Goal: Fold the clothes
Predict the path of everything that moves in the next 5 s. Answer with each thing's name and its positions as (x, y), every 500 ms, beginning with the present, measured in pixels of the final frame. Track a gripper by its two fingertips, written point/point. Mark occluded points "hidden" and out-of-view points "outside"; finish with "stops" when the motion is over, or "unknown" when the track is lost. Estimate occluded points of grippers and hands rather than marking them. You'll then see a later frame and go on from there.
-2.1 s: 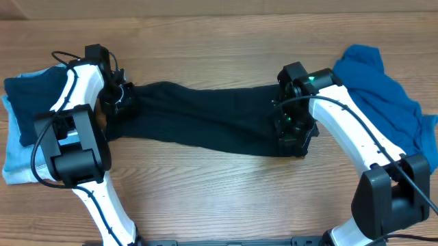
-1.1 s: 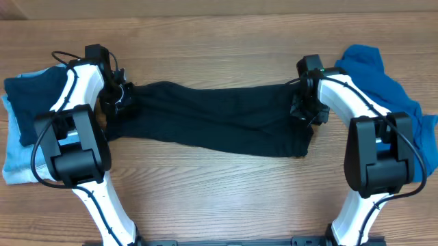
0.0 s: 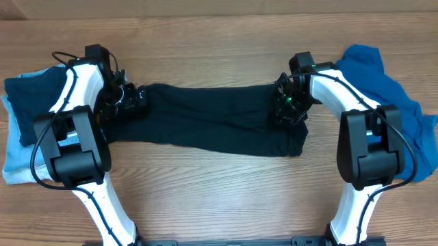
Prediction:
black shirt: (207, 118) (210, 118) (219, 118) (232, 118) (239, 118) (238, 118) (231, 115) stops
robot's left gripper: (121, 117)/(149, 107) (121, 119)/(149, 109) (119, 110)/(147, 99) (116, 108)/(144, 98) (134, 119)/(159, 109) (140, 111)/(141, 111) (118, 90)/(119, 90) (190, 103)/(191, 104) (201, 98)/(216, 100) (206, 84)/(206, 84) (216, 84)/(216, 84)
robot's right gripper: (270, 124)/(278, 124) (287, 123)/(295, 124) (293, 123)/(301, 123) (318, 121)/(326, 123) (318, 121)/(325, 123) (317, 123)/(325, 125) (326, 103)/(337, 106) stops

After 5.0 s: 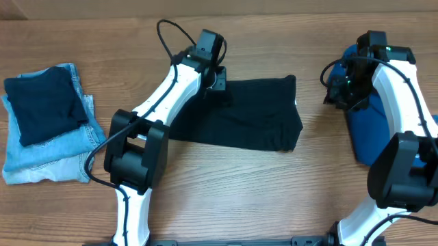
black shirt: (229, 113) (231, 113) (228, 113) (244, 112) (245, 110) (229, 106) (229, 101) (269, 101) (246, 98) (250, 95) (247, 94)
robot's left gripper: (215, 83)/(215, 83) (197, 78)/(204, 77) (193, 83)/(201, 83) (192, 86)/(199, 86) (165, 91)/(171, 91) (164, 94)/(171, 94) (172, 96)/(178, 96) (173, 93)/(183, 94) (174, 94)/(184, 95) (173, 94)/(186, 95) (183, 70)/(197, 72)
robot's right gripper: (325, 106)/(336, 109) (298, 109)/(321, 116) (271, 110)/(293, 117) (276, 119)/(276, 119) (302, 99)/(302, 99) (226, 93)/(227, 93) (283, 85)/(283, 85) (338, 93)/(339, 93) (237, 118)/(238, 117) (237, 112)/(244, 109) (258, 90)/(279, 87)

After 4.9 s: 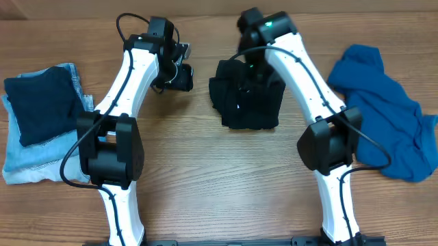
black shirt: (247, 94) (247, 94) (245, 96) (242, 98) (250, 100) (258, 103) (263, 105) (259, 109) (240, 132) (231, 143) (232, 143)
robot's left gripper: (178, 83)/(193, 84) (217, 53)/(228, 57) (191, 111)/(202, 115) (181, 107)/(198, 111) (180, 91)/(197, 93) (179, 91)/(196, 93) (179, 92)/(196, 94) (184, 91)/(200, 92) (186, 96)/(202, 97) (205, 108)/(219, 114) (202, 104)/(217, 111)
robot's right gripper: (248, 94)/(267, 90) (268, 101)/(287, 100) (288, 97)/(308, 98) (260, 93)/(279, 91) (257, 112)/(272, 110) (282, 119)/(282, 119) (291, 93)/(301, 92) (271, 91)/(286, 90) (240, 114)/(253, 106) (271, 114)/(286, 110) (257, 138)/(270, 133)

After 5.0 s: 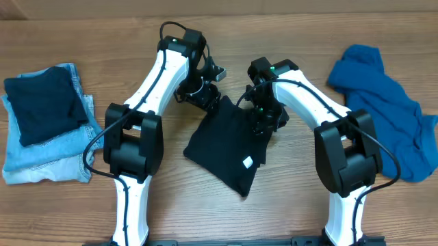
black shirt: (232, 143) (240, 139) (245, 137) (264, 131) (264, 131) (261, 128) (257, 124) (253, 120) (250, 115) (249, 109) (246, 105)
robot's left gripper: (202, 104)/(217, 111) (205, 110)/(221, 117) (210, 114)/(225, 120) (194, 110)/(208, 113) (235, 98)/(245, 103) (231, 100)/(241, 103) (217, 95)/(232, 97) (196, 96)/(219, 99) (233, 107)/(241, 114) (239, 122)/(247, 124) (234, 108)/(245, 106)
robot's right gripper: (257, 138)/(270, 133) (272, 128)/(273, 128) (274, 126)/(274, 126) (294, 118)/(296, 118) (291, 117)/(293, 117) (290, 118)/(292, 118) (295, 115)/(302, 115) (295, 95)/(305, 94) (279, 109)/(288, 107) (296, 109)/(306, 108) (298, 110)/(308, 109)

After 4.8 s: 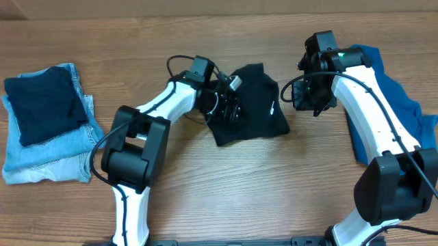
black shirt: (248, 106) (244, 105) (241, 103) (217, 96) (180, 85) (120, 81) (68, 83) (51, 103) (43, 111) stops
robot's left gripper: (237, 117)/(249, 117) (230, 99)/(240, 98) (192, 108)/(209, 100) (211, 110)/(217, 107) (152, 85)/(153, 85) (66, 79)/(67, 79) (42, 82)/(43, 81) (16, 121)/(20, 115) (15, 137)/(27, 116) (97, 77)/(132, 72) (84, 91)/(127, 92)
robot's right gripper: (298, 110)/(308, 109) (298, 110)/(308, 109) (298, 110)/(308, 109) (298, 110)/(308, 109) (298, 111)/(308, 110) (298, 111)/(308, 110) (298, 111)/(308, 110) (298, 111)/(308, 111) (298, 111)/(308, 111) (275, 89)/(307, 85) (302, 84)/(341, 82)

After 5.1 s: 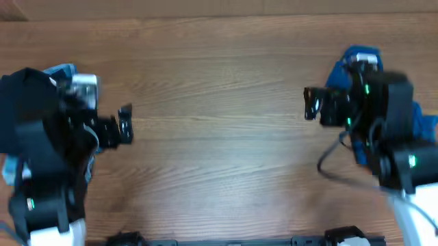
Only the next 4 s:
robot's left gripper: (84, 107)/(128, 108) (87, 133)/(130, 131) (87, 133)/(130, 131) (87, 133)/(130, 132) (87, 133)/(130, 132) (88, 139)/(131, 138) (110, 144)/(149, 145) (117, 144)/(154, 145) (117, 144)/(154, 145)
robot's right gripper: (306, 101)/(346, 100) (305, 131)/(343, 130) (332, 129)/(374, 129) (323, 135)/(361, 134) (322, 138)/(359, 139) stops

